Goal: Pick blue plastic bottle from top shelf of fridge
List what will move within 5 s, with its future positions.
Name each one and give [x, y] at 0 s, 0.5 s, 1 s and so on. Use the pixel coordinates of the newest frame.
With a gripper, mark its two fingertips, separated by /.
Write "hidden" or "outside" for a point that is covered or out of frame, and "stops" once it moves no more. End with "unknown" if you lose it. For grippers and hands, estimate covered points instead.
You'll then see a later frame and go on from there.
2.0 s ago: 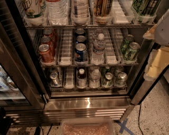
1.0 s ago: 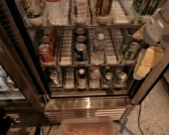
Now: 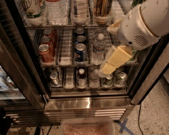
robot gripper with yellow fingers: [101, 75]/[107, 29] [94, 74]/[99, 25] [83, 70]/[93, 22] [69, 65]/[87, 18] [55, 60]/[82, 14] [49, 52]/[79, 9] [50, 52]/[80, 9] [51, 42]/[82, 5] [55, 34]/[86, 3] [58, 29]/[88, 1] [57, 23]/[87, 1]

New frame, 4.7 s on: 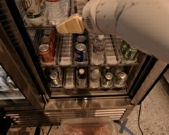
robot gripper with yellow fingers: [58, 29]/[88, 1] [56, 20]/[87, 0] [56, 17]/[87, 0] [57, 16]/[87, 0] [63, 16]/[94, 0] [70, 16]/[102, 0] [74, 17]/[107, 0] [71, 20]/[108, 0] [71, 18]/[108, 0] [71, 15]/[104, 0] [70, 15]/[99, 1]

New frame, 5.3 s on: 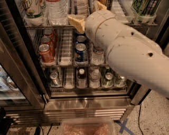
blue-labeled plastic tea bottle: [80, 10] [80, 10] [80, 10] [80, 10] [80, 10] [80, 10] [80, 10] [80, 10] [79, 9] [79, 7] [78, 2]
robot gripper with yellow fingers: [68, 17]/[95, 1] [65, 17]/[91, 3] [65, 13]/[91, 1] [66, 9]/[92, 0] [66, 8]/[91, 0] [67, 7]/[90, 0] [68, 6]/[88, 0] [68, 5]/[87, 0] [68, 5]/[87, 0] [66, 4]/[86, 0] [63, 0]/[85, 0]

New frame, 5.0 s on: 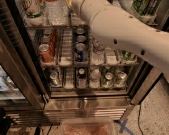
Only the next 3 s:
blue-labeled plastic tea bottle: [78, 2] [83, 2] [88, 7] [91, 14] [92, 17] [92, 20] [90, 30]
robot gripper with yellow fingers: [63, 0]/[85, 0] [70, 0]/[92, 0] [75, 7]/[97, 1] [79, 16]/[100, 4] [80, 21]/[100, 9] [82, 27]/[101, 14] [81, 39]/[98, 27]

